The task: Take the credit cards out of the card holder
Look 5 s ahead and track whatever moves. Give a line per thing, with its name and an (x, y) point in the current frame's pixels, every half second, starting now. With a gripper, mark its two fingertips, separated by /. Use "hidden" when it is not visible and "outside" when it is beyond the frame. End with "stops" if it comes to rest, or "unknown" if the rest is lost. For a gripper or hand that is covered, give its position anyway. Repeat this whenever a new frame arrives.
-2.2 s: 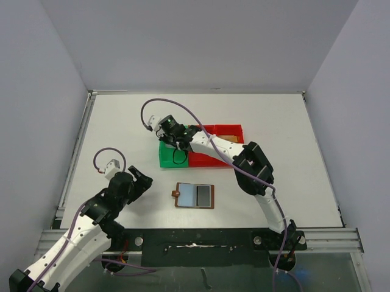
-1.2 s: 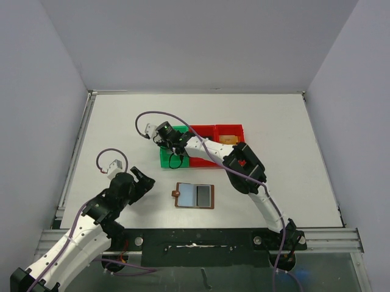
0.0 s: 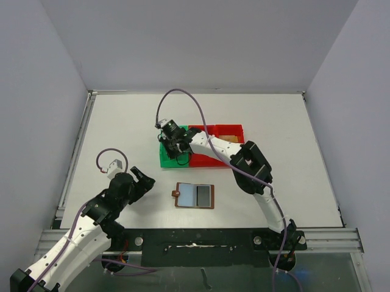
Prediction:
green and red three-bin tray: (202, 146) (203, 146) (204, 144) (206, 140) (207, 137) (207, 137) (207, 137) (207, 137) (209, 148) (206, 151) (206, 152)
silver striped credit card: hidden hidden hidden hidden hidden (179, 139) (179, 139) (179, 139) (181, 150) stops
gold credit card: (229, 141) (229, 141) (231, 140) (231, 133) (230, 128) (230, 128) hidden (230, 128) (232, 137) hidden hidden
robot's left gripper: (142, 190)/(153, 181) (142, 190)/(153, 181) (142, 190)/(154, 181) (142, 190)/(154, 181) (143, 190)/(154, 181) (146, 189)/(158, 181) (150, 188)/(161, 180) (151, 189)/(162, 181) (151, 188)/(162, 181) (154, 186)/(165, 179) (154, 178)/(167, 170)
robot's right gripper: (169, 156)/(170, 155) (172, 155)/(173, 154) (174, 147)/(177, 146) (174, 144)/(181, 142) (171, 143)/(179, 140) (181, 136)/(189, 133) (202, 138)/(210, 136) (203, 146)/(211, 145) (207, 159)/(214, 158) (201, 158)/(208, 156) (182, 153)/(185, 152)

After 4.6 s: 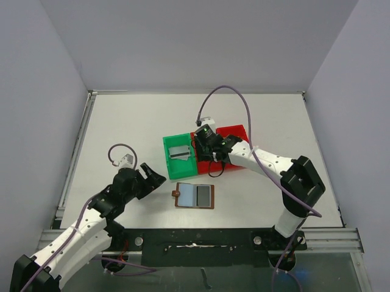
robot's left gripper: (154, 186)/(165, 179) (154, 177)/(167, 169) (155, 173)/(167, 165) (157, 172)/(167, 165) (154, 177)/(164, 171) (152, 176)/(162, 170) (151, 175)/(161, 168) (151, 174)/(160, 167) (151, 173)/(160, 166) (150, 173)/(159, 166) (156, 182)/(165, 176)
robot's right gripper: (200, 156)/(207, 155) (181, 154)/(185, 153) (177, 158)/(179, 157) (179, 158)/(181, 157) (183, 153)/(186, 153) (181, 153)/(186, 152) (181, 154)/(185, 153) (181, 152)/(187, 152) (180, 150)/(188, 151) (176, 149)/(185, 149) (180, 144)/(191, 143)

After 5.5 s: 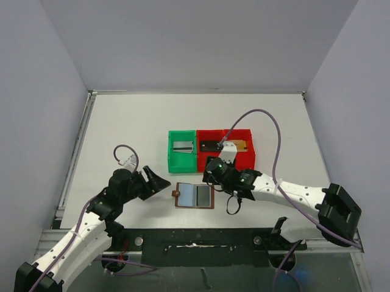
black credit card: (204, 196) (204, 196) (204, 196) (202, 196) (198, 195) (196, 195) (197, 195) (197, 195) (195, 195) (192, 195) (191, 195)
robot's left gripper: (162, 188)/(170, 183) (177, 191)/(186, 188) (187, 190)/(193, 188) (193, 193)/(197, 191) (190, 192)/(193, 191) (190, 195)/(191, 194) (191, 195)/(191, 195) (191, 195)/(191, 195) (190, 195)/(192, 195) (188, 195)/(188, 195) (184, 196)/(188, 194)
robot's right gripper: (205, 172)/(217, 173) (208, 181)/(219, 182) (205, 190)/(210, 190) (206, 193)/(208, 194) (203, 193)/(204, 193) (202, 192)/(203, 193) (207, 194)/(212, 194) (201, 192)/(205, 192) stops

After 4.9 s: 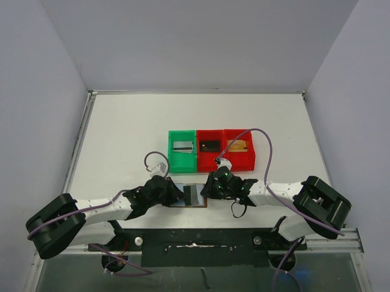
black credit card: (191, 195) (191, 195) (191, 195) (191, 195) (189, 196) (188, 197) (188, 198) (188, 197) (185, 191) (186, 179) (185, 162)
robot's left gripper: (184, 196)/(185, 196) (185, 195)/(190, 193) (184, 196)/(190, 193) (185, 197)/(187, 195) (185, 198)/(185, 198) (182, 199)/(182, 199) (182, 199)/(184, 198) (185, 199)/(185, 199) (182, 191)/(182, 191) (182, 182)/(182, 182) (180, 161)/(180, 161)
robot's right gripper: (202, 193)/(203, 193) (200, 187)/(203, 187) (194, 193)/(198, 193) (194, 193)/(197, 193) (195, 193)/(197, 193) (195, 191)/(198, 191) (190, 195)/(193, 195) (190, 195)/(193, 195) (192, 180)/(200, 180) (210, 165)/(222, 166) (214, 151)/(220, 154)

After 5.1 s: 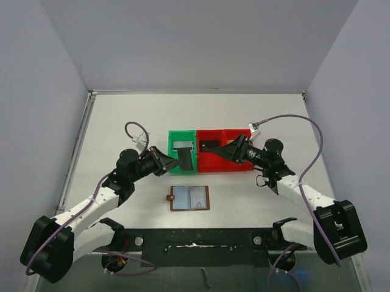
black credit card: (185, 159) (191, 156) (192, 153) (193, 153) (198, 147) (209, 146) (207, 146) hidden hidden hidden hidden
robot's left gripper: (181, 161)/(181, 161) (187, 158)/(187, 158) (188, 154)/(188, 154) (188, 154)/(188, 154) (185, 158)/(190, 155) (169, 160)/(178, 156) (162, 169)/(172, 164) (158, 174)/(170, 169) stops
robot's right gripper: (214, 151)/(219, 153) (202, 148)/(204, 149) (196, 155)/(197, 156) (195, 153)/(196, 154) (199, 150)/(199, 150) (215, 146)/(215, 146) (218, 142)/(218, 142) (214, 141)/(214, 141) (210, 140)/(210, 140) (209, 139)/(209, 139) (209, 143)/(209, 140)

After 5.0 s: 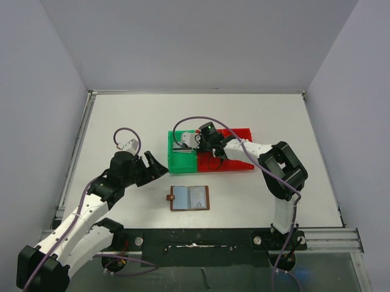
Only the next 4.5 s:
robot's left gripper: (156, 175)/(167, 170) (156, 175)/(167, 170) (157, 176)/(168, 170) (166, 181)/(177, 176) (173, 194)/(185, 191) (175, 192)/(185, 190) (175, 198)/(183, 196) (178, 202)/(181, 201) stops
robot's right gripper: (209, 142)/(209, 140) (206, 145)/(208, 138) (207, 135)/(213, 130) (221, 150)/(229, 150) (209, 180)/(217, 180) (205, 192)/(212, 193) (200, 193)/(205, 193) (197, 193)/(200, 193) (196, 195)/(201, 194) (200, 196)/(204, 196)

